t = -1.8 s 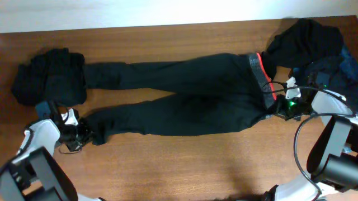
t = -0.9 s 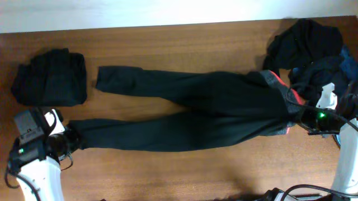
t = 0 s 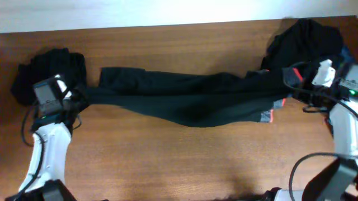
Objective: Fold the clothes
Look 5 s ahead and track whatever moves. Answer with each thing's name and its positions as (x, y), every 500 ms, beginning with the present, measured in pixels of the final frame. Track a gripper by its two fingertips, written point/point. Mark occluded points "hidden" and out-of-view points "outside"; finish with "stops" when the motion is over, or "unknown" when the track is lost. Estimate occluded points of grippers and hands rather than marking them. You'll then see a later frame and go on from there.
black leggings with red waistband: (200, 98) (202, 94) (202, 94) (202, 94) (202, 94) (202, 94) (202, 92) (201, 90) (199, 87) (198, 84) (198, 84)
robot's left gripper: (81, 98)/(81, 98) (83, 82)/(83, 82) (88, 83)/(88, 83) (79, 87)/(97, 71) (81, 94)/(100, 78) stops
robot's right gripper: (293, 88)/(294, 88) (287, 78)/(287, 78) (284, 79)/(284, 79) (273, 79)/(294, 87) (266, 99)/(284, 108) (264, 98)/(279, 103) (265, 97)/(266, 97) (279, 69)/(279, 69) (284, 53)/(284, 53) (266, 63)/(280, 65) (269, 60)/(291, 67)

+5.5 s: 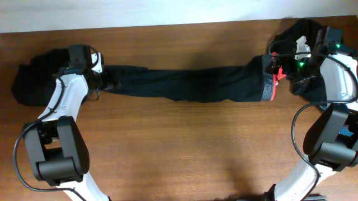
black leggings with red waistband: (198, 84) (198, 84) (198, 84) (198, 84) (198, 84) (194, 84) (186, 84) (191, 83) (200, 83) (204, 83) (206, 83)
robot's left gripper: (98, 89)/(120, 79) (93, 79)/(115, 69) (94, 83)/(115, 73) (96, 85)/(116, 76) (97, 84)/(117, 76) (117, 80)/(118, 80) (101, 73)/(102, 72) (110, 67)/(111, 66) (151, 57)/(152, 57) (181, 64)/(183, 64) (175, 62)/(199, 66)

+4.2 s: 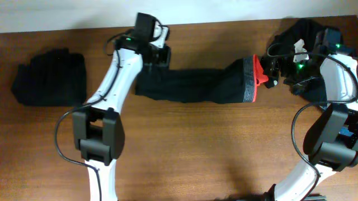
black leggings with red waistband: (204, 83) (205, 83) (206, 83) (206, 83) (205, 83) (204, 83) (204, 82) (208, 81) (211, 79) (191, 81) (176, 88)
robot's left gripper: (168, 59)/(169, 59) (174, 63)/(196, 66) (169, 63)/(194, 66) (141, 62)/(166, 61) (134, 60)/(159, 59) (133, 60)/(159, 59) (133, 60)/(159, 59) (115, 58)/(140, 55) (88, 61)/(113, 53) (87, 60)/(113, 53) (84, 54)/(111, 46)
robot's right gripper: (264, 73)/(283, 82) (263, 72)/(282, 81) (263, 72)/(283, 81) (259, 75)/(277, 81) (252, 76)/(268, 82) (243, 77)/(258, 81) (242, 78)/(251, 81) (240, 82)/(241, 82) (260, 68)/(261, 68) (193, 69)/(194, 69) (159, 85)/(176, 79)

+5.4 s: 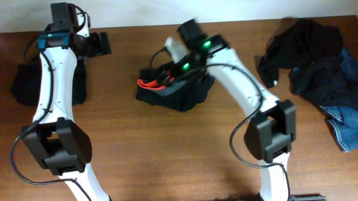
black leggings with red waistband: (175, 90) (176, 88) (176, 88) (176, 88) (176, 88) (176, 88) (176, 89) (175, 86) (165, 91) (159, 96) (158, 97)
robot's left gripper: (83, 54)/(109, 45) (146, 59)/(156, 60) (155, 77)/(155, 77) (157, 103)/(157, 103) (152, 88)/(152, 88) (142, 84)/(142, 84) (122, 81)/(122, 81) (119, 79)/(119, 79) (106, 72)/(106, 72) (106, 70)/(106, 70) (144, 79)/(144, 79)
robot's right gripper: (158, 81)/(179, 75) (197, 67)/(218, 66) (193, 69)/(213, 65) (201, 69)/(221, 66) (186, 66)/(205, 60) (178, 78)/(191, 71) (172, 83)/(181, 77) (176, 74)/(176, 74) (146, 85)/(146, 84) (141, 87)/(156, 71) (181, 73)/(203, 73)

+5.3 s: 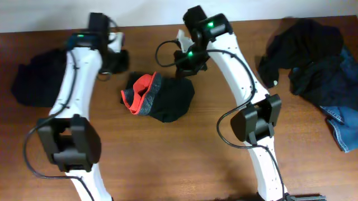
black leggings with red waistband: (158, 97) (159, 98) (161, 89) (163, 86) (163, 86) (163, 86) (163, 86) (163, 86) (168, 85) (179, 84) (183, 84)
robot's left gripper: (124, 70)/(125, 70) (87, 75)/(104, 62) (88, 75)/(105, 62) (99, 83)/(117, 73) (129, 105)/(145, 95) (132, 96)/(147, 87) (134, 91)/(147, 84) (131, 96)/(143, 88) (137, 92)/(152, 87) (151, 88)/(163, 82) (153, 89)/(165, 81)
robot's right gripper: (177, 75)/(177, 75) (171, 107)/(171, 107) (180, 88)/(180, 88) (168, 70)/(189, 65) (187, 57)/(209, 52) (187, 57)/(208, 52) (186, 58)/(208, 54) (185, 58)/(206, 54) (186, 59)/(206, 54) stops

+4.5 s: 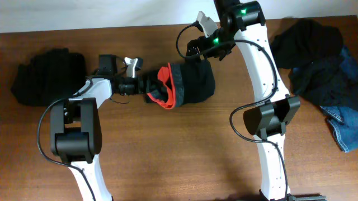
black leggings with red waistband: (179, 84) (183, 84) (187, 83) (192, 83) (193, 84) (193, 83) (190, 79) (168, 60) (125, 40) (87, 41) (63, 39)
robot's left gripper: (151, 88)/(163, 82) (153, 89)/(165, 81) (156, 83)/(169, 78) (168, 82)/(168, 82) (148, 95)/(158, 91) (164, 96)/(174, 93) (166, 88)/(167, 88) (142, 55)/(143, 55) (107, 45)/(108, 44) (67, 31)/(68, 30) (40, 33)/(41, 32)
robot's right gripper: (186, 60)/(207, 55) (187, 61)/(208, 55) (188, 62)/(209, 56) (188, 62)/(209, 56) (190, 62)/(211, 57) (190, 62)/(211, 57) (190, 62)/(211, 57) (191, 62)/(212, 57) (203, 60)/(224, 58) stops

